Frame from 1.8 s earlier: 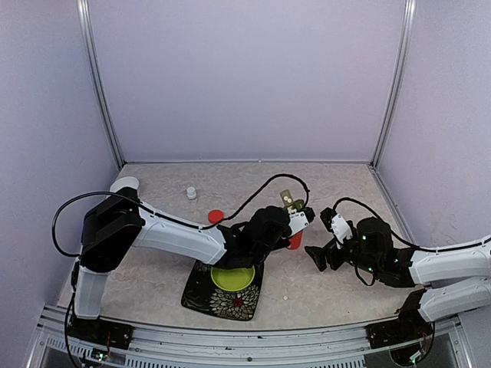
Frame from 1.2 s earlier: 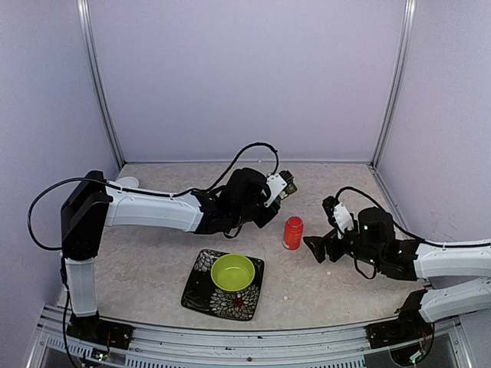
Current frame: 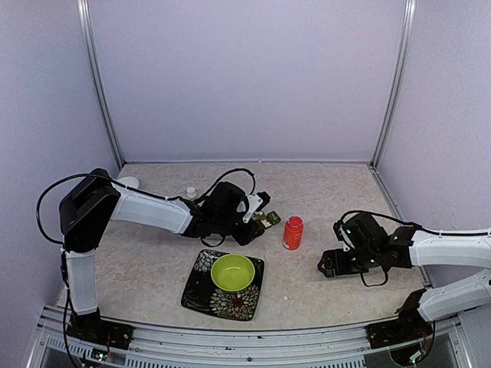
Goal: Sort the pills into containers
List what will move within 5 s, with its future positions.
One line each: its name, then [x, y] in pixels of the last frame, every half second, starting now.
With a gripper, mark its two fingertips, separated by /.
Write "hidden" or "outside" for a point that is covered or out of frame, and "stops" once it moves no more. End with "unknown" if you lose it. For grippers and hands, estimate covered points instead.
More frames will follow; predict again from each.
green pill organizer: [266, 221] [266, 225] [265, 229] stops
robot's left gripper: [255, 224]/[263, 232] [254, 231]/[263, 240] [250, 228]/[264, 242] [247, 220]/[264, 236] [241, 207]/[263, 222] [225, 205]/[251, 219] [223, 207]/[249, 221] [223, 207]/[248, 220] stops
robot's right gripper: [320, 266]/[342, 264] [323, 273]/[336, 271] [322, 271]/[328, 270] [326, 273]/[328, 272] [322, 258]/[324, 258] [305, 219]/[307, 219] [298, 215]/[300, 214] [294, 214]/[299, 213] [287, 238]/[295, 232] [283, 299]/[289, 289] [280, 300]/[285, 292]

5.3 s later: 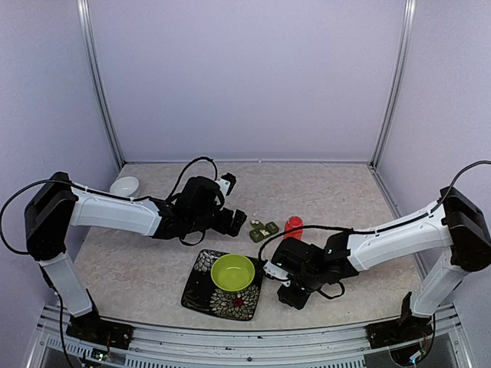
robot's left gripper: [219, 206]/[246, 217] [219, 205]/[246, 217] [218, 205]/[245, 217] [218, 197]/[245, 207] [232, 186]/[258, 195] [235, 196]/[258, 205] [241, 199]/[260, 206] [245, 205]/[259, 213] [251, 209]/[261, 215] stops
robot's right gripper: [281, 301]/[285, 294] [282, 300]/[285, 296] [283, 294]/[284, 293] [287, 236]/[289, 234] [296, 218]/[298, 216] [293, 216]/[296, 213] [290, 217]/[296, 212] [293, 207]/[300, 202] [295, 209]/[302, 204] stops

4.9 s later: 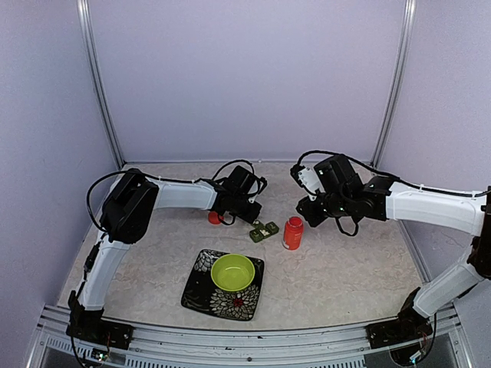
red pill bottle: [293, 233] [293, 233] [293, 233] [293, 233] [293, 233] [293, 233] [293, 233] [293, 233] [293, 233] [292, 233] [304, 223]
robot's left gripper: [254, 211]/[258, 214] [255, 212]/[256, 213] [256, 203]/[257, 204] [290, 206]/[291, 207] [299, 209]/[300, 210] [297, 214]/[302, 218] [270, 210]/[278, 214] [243, 212]/[258, 213] [238, 210]/[260, 212] [234, 207]/[256, 209] [233, 208]/[255, 210]
robot's right gripper: [298, 208]/[306, 203] [299, 209]/[307, 204] [306, 207]/[314, 202] [323, 209]/[332, 205] [328, 208]/[337, 204] [329, 207]/[338, 203] [322, 209]/[330, 205] [278, 234]/[288, 223] [284, 220]/[306, 205] [284, 228]/[299, 218] [298, 216]/[309, 210]

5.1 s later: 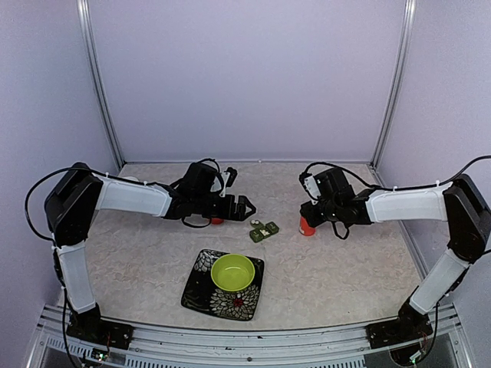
robot's left gripper: [234, 209]/[256, 210] [239, 216]/[260, 216] [236, 220]/[256, 217] [234, 221]/[253, 217] [235, 220]/[254, 216] [236, 220]/[254, 216] [237, 220]/[255, 216] [243, 221]/[260, 215] [253, 220]/[266, 213] [258, 217]/[270, 211] [260, 220]/[273, 215]
robot's right gripper: [302, 211]/[314, 206] [297, 209]/[316, 199] [269, 220]/[283, 209] [266, 221]/[279, 214] [263, 229]/[275, 223] [266, 230]/[274, 225] [266, 229]/[273, 225] [265, 223]/[271, 220] [265, 223]/[271, 220] [265, 227]/[272, 223] [267, 230]/[273, 227]

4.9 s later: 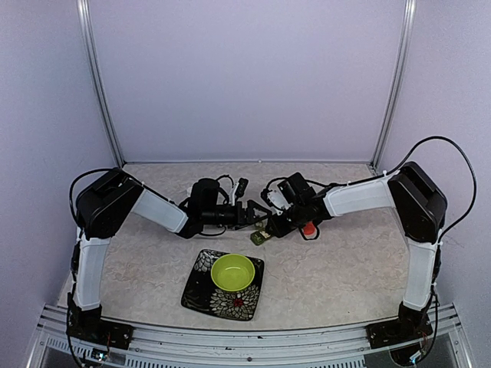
robot's left gripper: [261, 219]/[273, 214] [260, 220]/[272, 216] [262, 221]/[271, 216] [262, 221]/[270, 216] [261, 221]/[269, 216] [260, 222]/[269, 216] [262, 220]/[271, 215] [266, 225]/[275, 222] [265, 230]/[276, 228] stops
robot's right gripper: [267, 230]/[273, 227] [268, 230]/[274, 227] [268, 230]/[274, 226] [268, 230]/[274, 226] [268, 230]/[275, 226] [268, 228]/[276, 222] [272, 223]/[281, 217] [276, 223]/[285, 218] [270, 222]/[279, 218] [269, 228]/[279, 223] [269, 231]/[279, 226]

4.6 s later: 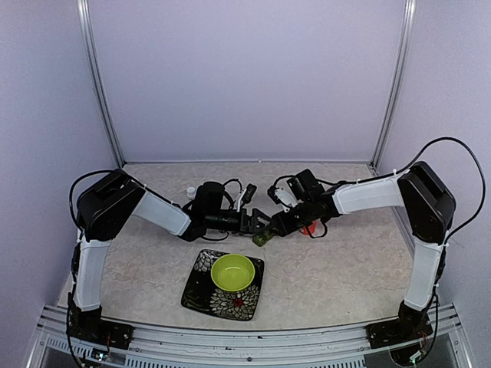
robot's left gripper: [266, 227]/[278, 225] [266, 228]/[277, 226] [265, 229]/[277, 227] [265, 226]/[277, 224] [238, 184]/[255, 182] [212, 212]/[236, 214] [206, 211]/[230, 216] [209, 212]/[226, 216] [211, 215]/[226, 219] stops
robot's right gripper: [269, 229]/[279, 224] [269, 231]/[279, 225] [268, 230]/[278, 224] [268, 232]/[282, 224] [264, 217]/[286, 202] [281, 210]/[305, 195] [289, 223]/[313, 207] [291, 223]/[315, 208] stops

